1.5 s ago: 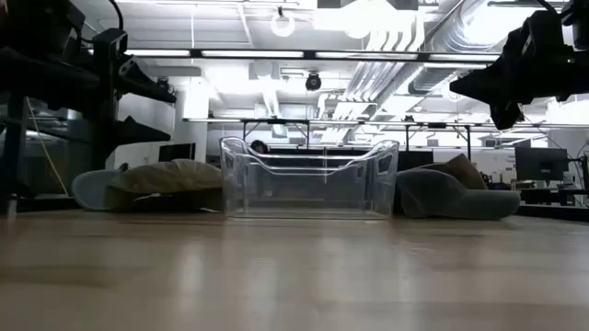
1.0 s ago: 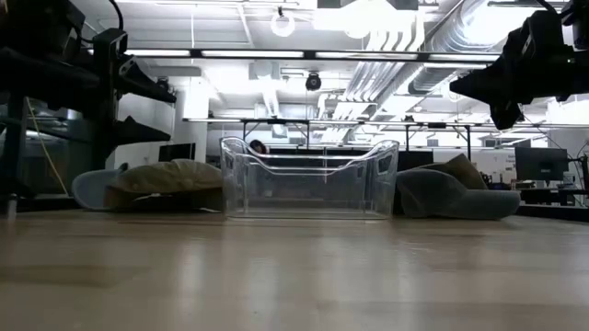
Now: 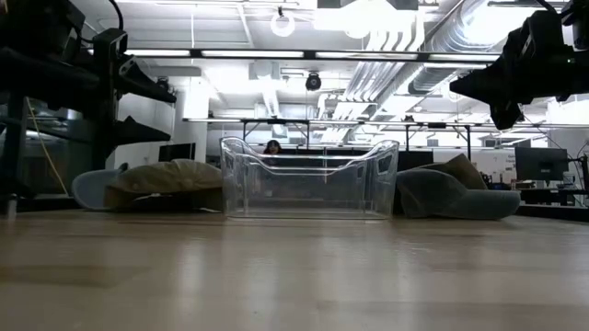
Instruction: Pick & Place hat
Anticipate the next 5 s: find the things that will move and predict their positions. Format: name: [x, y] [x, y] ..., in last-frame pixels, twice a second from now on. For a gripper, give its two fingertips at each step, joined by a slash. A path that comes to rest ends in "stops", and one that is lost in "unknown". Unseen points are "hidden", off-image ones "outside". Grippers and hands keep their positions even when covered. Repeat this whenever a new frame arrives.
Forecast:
robot's left gripper: [170, 136]/[176, 103] [170, 136]/[176, 103] [170, 136]/[176, 103] [170, 136]/[176, 103] [173, 130]/[178, 97] [179, 109]/[183, 75] [180, 74]/[186, 40] [171, 68]/[187, 46] [161, 113]/[178, 110] [151, 135]/[160, 150] [161, 141]/[176, 155]

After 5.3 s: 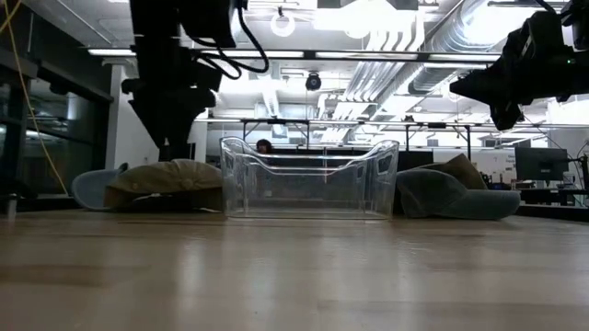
robot's left gripper: [164, 148]/[182, 158] [168, 143]/[200, 143] [177, 152]/[209, 147] [167, 157]/[200, 153] [171, 170]/[217, 165] [163, 157]/[206, 154] [154, 171]/[198, 169] [157, 182]/[193, 180] [171, 181]/[184, 180] [177, 181]/[178, 180] [172, 168]/[172, 168]

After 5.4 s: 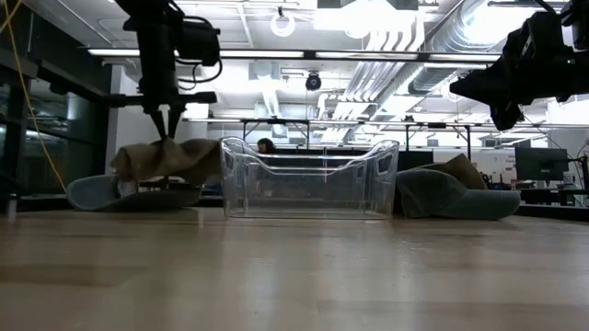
tan baseball cap: [169, 162] [171, 135] [197, 122] [223, 108] [261, 118] [289, 135] [296, 155] [292, 167] [294, 176] [301, 178] [303, 181]
robot's left gripper: [169, 147]/[169, 147] [177, 122]/[177, 122] [196, 95]/[196, 95] [224, 91]/[224, 91] [262, 101]/[262, 101] [292, 116]/[292, 116] [298, 136]/[298, 136] [295, 151]/[295, 151] [298, 157]/[298, 157] [308, 154]/[308, 154] [308, 155]/[310, 155]

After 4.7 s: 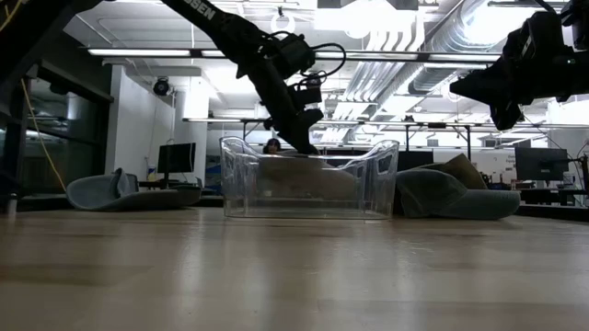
robot's left gripper: [309, 154]/[309, 154] [304, 155]/[311, 155] [291, 155]/[303, 157] [288, 133]/[302, 131] [273, 118]/[288, 114] [233, 115]/[249, 109] [173, 126]/[193, 123] [154, 151]/[183, 148] [154, 167]/[185, 175] [151, 181]/[180, 194] [149, 193]/[176, 206]

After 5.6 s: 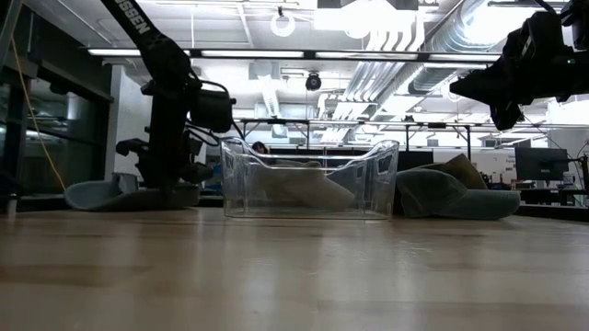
gray baseball cap: [130, 196] [140, 192] [171, 130] [202, 70] [236, 25] [259, 14] [268, 13] [276, 13] [281, 17] [276, 20] [276, 20]
robot's left gripper: [159, 199]/[164, 201] [164, 184]/[164, 184] [175, 119]/[175, 119] [194, 38]/[194, 38] outside outside outside outside outside stops
robot's right gripper: [451, 88]/[451, 88] [451, 88]/[451, 88] [451, 88]/[451, 88] [451, 88]/[451, 88] [451, 88]/[451, 88] [451, 86]/[451, 86] [449, 44]/[448, 45] outside/[389, 20] outside/[318, 17] outside/[296, 17] outside/[293, 15]

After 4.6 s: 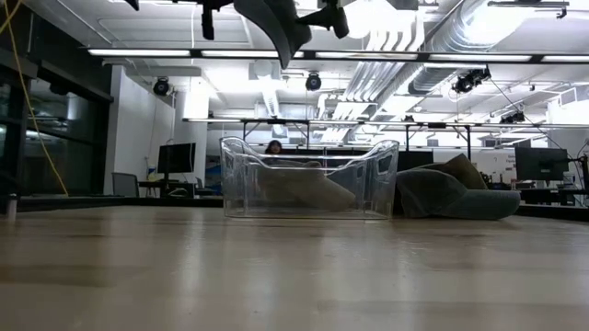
gray baseball cap: [275, 20] [277, 20] [276, 20] [274, 21] [278, 26] [281, 35] [283, 53] [286, 72] [297, 109] [303, 136] [303, 148]
robot's left gripper: outside outside outside outside [255, 4]/outside [215, 6]/outside [208, 14]/outside [210, 13]/outside [210, 13]/outside [209, 18]/outside [208, 19]/outside
robot's right gripper: outside/[294, 18] outside/[292, 15] outside/[287, 5] [286, 2]/[286, 2] [286, 2]/[286, 2] [287, 10]/[287, 10] [296, 14]/[296, 14] [287, 33]/[287, 33] [283, 87]/[283, 87] [286, 113]/[286, 113] [281, 125]/[281, 125]

